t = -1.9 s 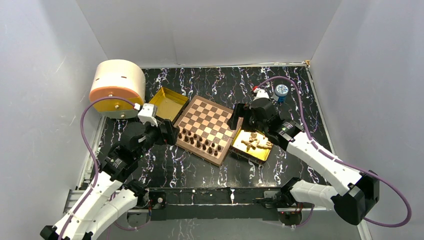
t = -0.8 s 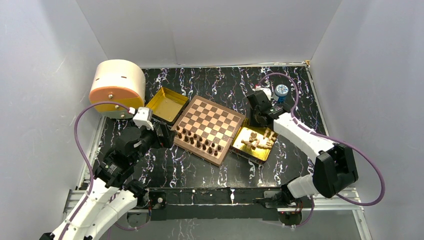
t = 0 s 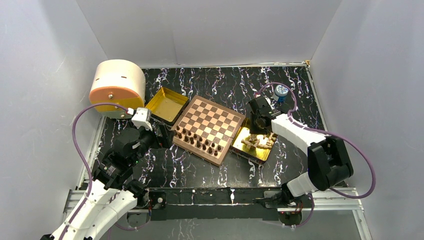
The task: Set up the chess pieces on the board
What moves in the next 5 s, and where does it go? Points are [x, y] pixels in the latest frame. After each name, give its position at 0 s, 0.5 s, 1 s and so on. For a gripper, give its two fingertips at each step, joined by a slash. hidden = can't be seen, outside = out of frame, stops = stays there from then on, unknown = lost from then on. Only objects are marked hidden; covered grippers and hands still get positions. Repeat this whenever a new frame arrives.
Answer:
light wooden chess piece: [253, 137] [253, 137] [253, 137] [255, 130] [249, 121] [237, 122] [231, 122] [230, 120] [229, 117] [229, 115] [226, 113]
robot's right gripper: [252, 132]/[257, 133] [253, 132]/[257, 132] [254, 133]/[256, 133] [256, 128]/[258, 128] [249, 118]/[250, 118] [234, 120]/[236, 120] [229, 121]/[231, 121] [233, 118]/[235, 118] [229, 114]/[230, 114] [228, 114]/[230, 114] [226, 110]/[227, 110]

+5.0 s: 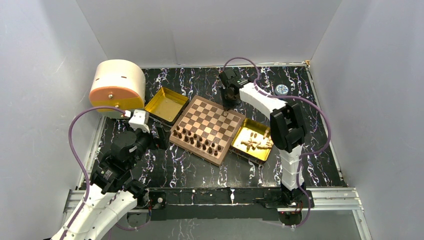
light wooden pawn: [252, 135] [252, 135] [252, 135] [252, 135] [252, 135] [252, 135] [252, 135] [252, 135] [250, 126] [245, 117] [236, 119]
robot's right gripper: [226, 110]/[227, 110] [224, 110]/[228, 110] [221, 109]/[230, 108] [240, 117]/[243, 117] [249, 125]/[252, 125] [251, 130]/[255, 130] [250, 131]/[255, 131] [252, 132]/[254, 132] [251, 124]/[252, 124] [244, 116]/[246, 116] [235, 117]/[237, 117]

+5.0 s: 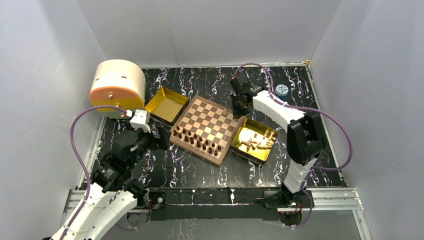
light wooden pawn: [255, 135] [255, 135] [255, 135] [255, 135] [255, 135] [255, 135] [255, 135] [255, 135] [255, 134] [255, 134] [249, 126]
robot's right gripper: [235, 117]/[236, 117] [227, 121]/[229, 121] [232, 121]/[233, 121] [233, 121]/[235, 121] [231, 122]/[236, 121] [235, 117]/[240, 116] [252, 127]/[256, 127] [255, 129]/[259, 129] [255, 131]/[259, 131] [256, 133]/[258, 133] [254, 125]/[256, 125]

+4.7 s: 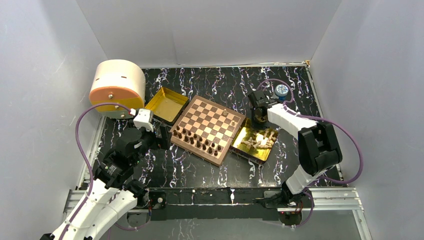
light wooden pawn: [255, 133] [245, 120] [238, 116] [233, 118] [228, 120] stops
robot's right gripper: [256, 131]/[258, 131] [247, 117]/[249, 117] [230, 116]/[232, 116] [229, 120]/[230, 119] [228, 120]/[230, 119] [228, 120]/[230, 119] [228, 120]/[230, 119] [227, 120]/[229, 119] [226, 119]/[230, 118] [226, 114]/[231, 113] [240, 125]/[245, 124]

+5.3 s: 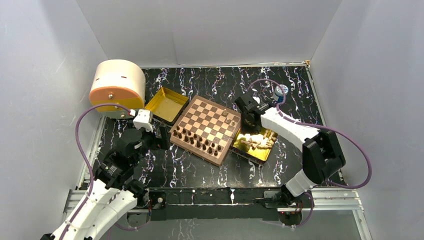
light wooden chess piece: [249, 146] [249, 146] [249, 146] [249, 146] [249, 146] [249, 139] [242, 125] [234, 115] [232, 116] stops
robot's right gripper: [245, 134]/[250, 134] [246, 139]/[252, 140] [247, 141]/[252, 142] [247, 142]/[252, 143] [249, 146]/[253, 146] [250, 140]/[253, 140] [243, 123]/[246, 123] [235, 114]/[238, 114] [233, 115]/[235, 115] [230, 115]/[233, 115] [229, 116]/[234, 115]

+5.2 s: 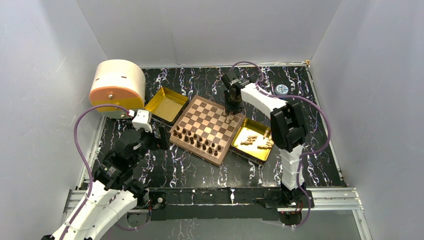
robot's right gripper: [229, 114]/[234, 114] [230, 109]/[236, 109] [245, 119]/[251, 119] [248, 135]/[255, 134] [244, 135]/[252, 133] [246, 136]/[253, 133] [248, 136]/[254, 134] [250, 135]/[253, 134] [251, 131]/[254, 130] [245, 122]/[248, 121] [227, 109]/[229, 109]

